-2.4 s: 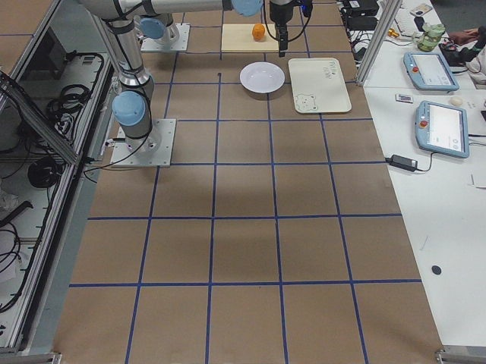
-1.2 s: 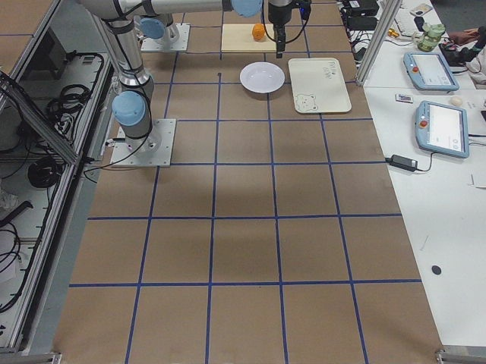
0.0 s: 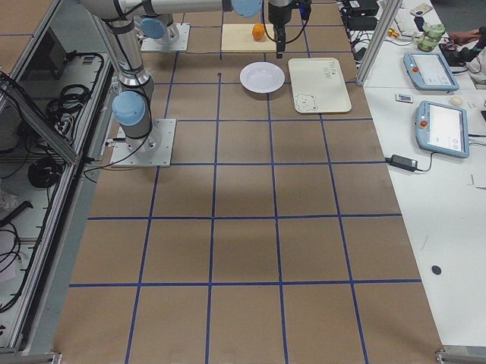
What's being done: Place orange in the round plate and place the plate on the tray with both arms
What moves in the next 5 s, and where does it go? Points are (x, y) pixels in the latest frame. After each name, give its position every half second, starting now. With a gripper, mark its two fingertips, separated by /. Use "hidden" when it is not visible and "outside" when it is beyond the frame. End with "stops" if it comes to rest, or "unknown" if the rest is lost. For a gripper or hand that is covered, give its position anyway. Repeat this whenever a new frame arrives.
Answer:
orange: (258, 32) (258, 32) (258, 32) (258, 32) (259, 31) (263, 30) (263, 37) (261, 51) (259, 66) (258, 75) (259, 75)
left gripper: outside (263, 11)/(263, 5) (260, 20)/(260, 14) (258, 30)/(259, 23) (259, 35)/(259, 28) (262, 33)/(263, 27) (263, 40)/(263, 33) (261, 55)/(261, 48) (259, 70)/(259, 62) (259, 76)/(259, 69) (262, 73)/(262, 64)

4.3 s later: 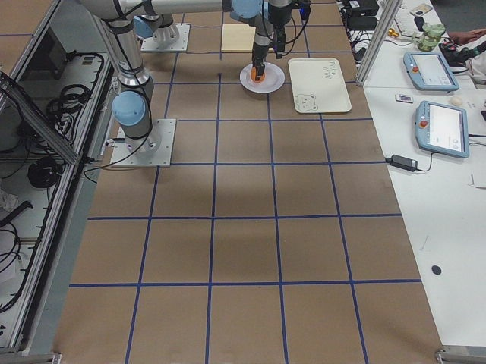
left gripper: (258, 78)/(258, 71) (261, 74)/(261, 66) (263, 69)/(263, 61) (261, 43)/(260, 36) (258, 18)/(258, 12) outside outside outside outside outside outside
right gripper: (279, 58)/(279, 51) (281, 59)/(280, 52) (281, 61)/(281, 53) (275, 77)/(274, 69) (269, 93)/(268, 84) (266, 100)/(265, 91) (264, 99)/(264, 90) (263, 99)/(263, 90) (263, 99)/(262, 90) stops

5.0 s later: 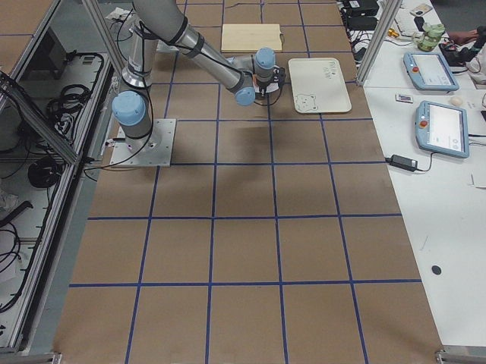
orange: (259, 76) (259, 76) (259, 76) hidden hidden hidden hidden hidden hidden hidden (311, 80)
white round plate: (262, 77) (262, 77) (263, 76) (266, 73) (271, 69) (290, 62) (304, 63) (313, 74) (320, 82) stops
right gripper: (262, 96)/(262, 92) (262, 95)/(262, 91) (263, 94)/(263, 90) (266, 91)/(266, 87) (270, 87)/(270, 84) (288, 81)/(288, 78) (302, 83)/(302, 79) (311, 93)/(310, 88) (316, 99)/(316, 93) (313, 92)/(312, 85) (308, 85)/(307, 77)

